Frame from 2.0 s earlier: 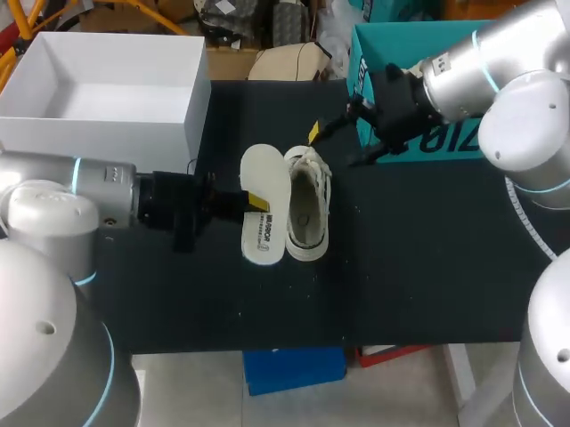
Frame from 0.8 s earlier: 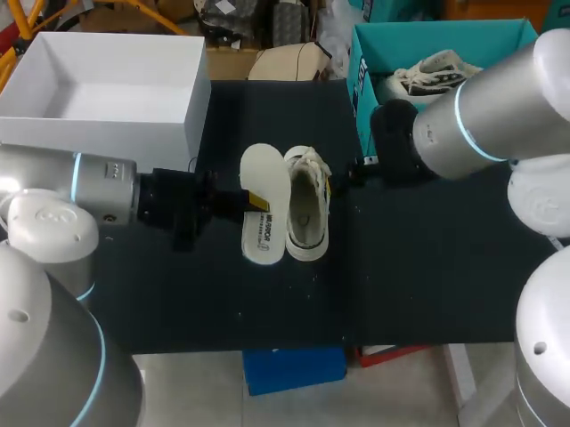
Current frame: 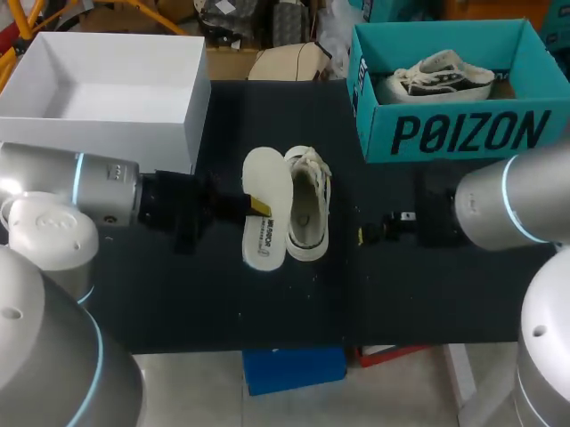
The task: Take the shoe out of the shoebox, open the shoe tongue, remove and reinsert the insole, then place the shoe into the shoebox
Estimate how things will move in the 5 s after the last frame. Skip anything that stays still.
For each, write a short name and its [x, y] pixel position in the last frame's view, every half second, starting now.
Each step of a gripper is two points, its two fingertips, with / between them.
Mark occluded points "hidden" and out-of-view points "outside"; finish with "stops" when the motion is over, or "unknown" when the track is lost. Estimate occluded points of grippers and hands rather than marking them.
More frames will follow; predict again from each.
white insole with blue underside: [267, 208] [281, 233] [283, 234] [288, 242] [294, 241] [298, 232] [300, 228] [302, 225] [303, 222] [305, 217] [305, 211]
robot's left gripper: [269, 213]/[268, 215] [283, 236]/[282, 239] [287, 236]/[285, 238] [289, 247]/[288, 250] [296, 243]/[294, 245] [300, 237]/[297, 239] [304, 227]/[302, 229] [306, 215]/[304, 217] [313, 213]/[297, 225] [309, 232]/[298, 239] [305, 228]/[303, 230]

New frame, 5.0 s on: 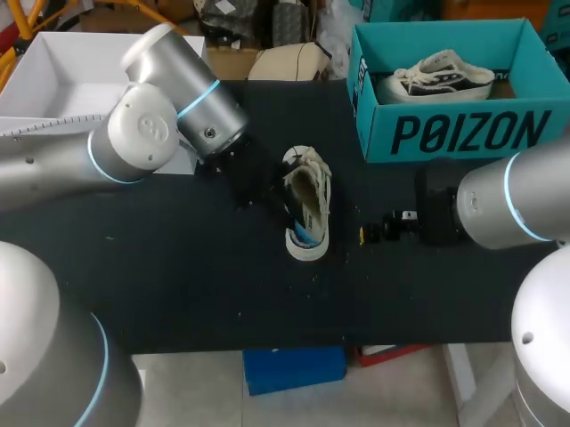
robot's left gripper: [305, 228]/[303, 230] [313, 218]/[310, 220] [311, 214]/[308, 215] [317, 229]/[308, 233] [312, 211]/[301, 216] [302, 226]/[302, 226] [311, 232]/[311, 232] [313, 192]/[313, 192] [283, 159]/[283, 159] [298, 178]/[298, 178] [304, 187]/[304, 187]

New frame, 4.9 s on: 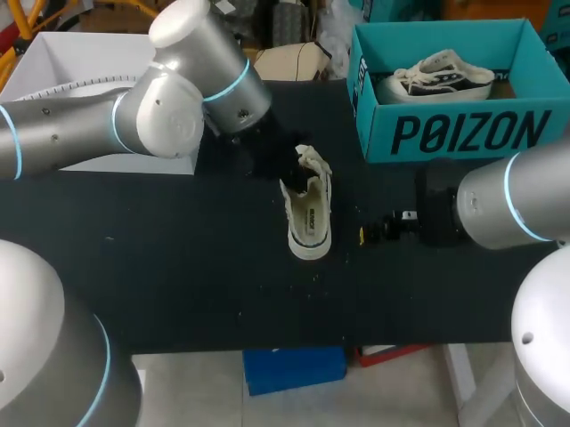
white insole with blue underside: [308, 202] [308, 202] [308, 202] [308, 202] [308, 202] [307, 194] [299, 152] [292, 110] [239, 93] [167, 97] [112, 91]
black and white canvas sneaker: [307, 202] [307, 202] [307, 202] [307, 202] [307, 202] [306, 193] [297, 151] [289, 109] [237, 90] [165, 93] [111, 86]
robot's left gripper: [307, 190]/[307, 190] [290, 179]/[278, 185] [292, 180]/[279, 184] [294, 194]/[282, 195] [294, 203]/[282, 204] [294, 204]/[292, 204] [302, 173]/[300, 173] [289, 110]/[287, 110] [219, 86]/[218, 87] [147, 104]/[146, 106] [102, 96]/[101, 97]

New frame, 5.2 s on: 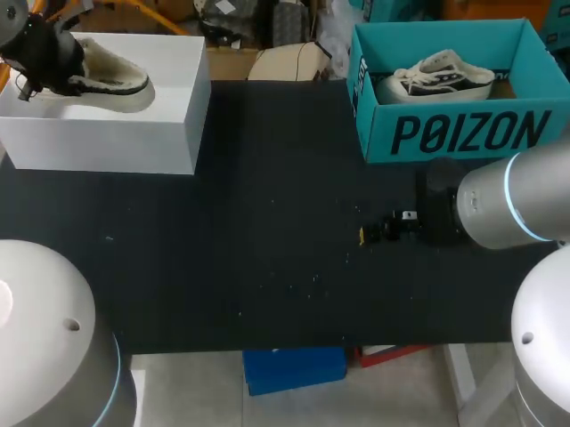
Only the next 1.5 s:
white insole with blue underside: [94, 85] [93, 88] [92, 92] [91, 96]
black and white canvas sneaker: [93, 79] [92, 83] [91, 87] [90, 91]
robot's left gripper: [81, 91]/[80, 92] [62, 83]/[61, 84] [85, 82]/[84, 83] [87, 101]/[87, 102]

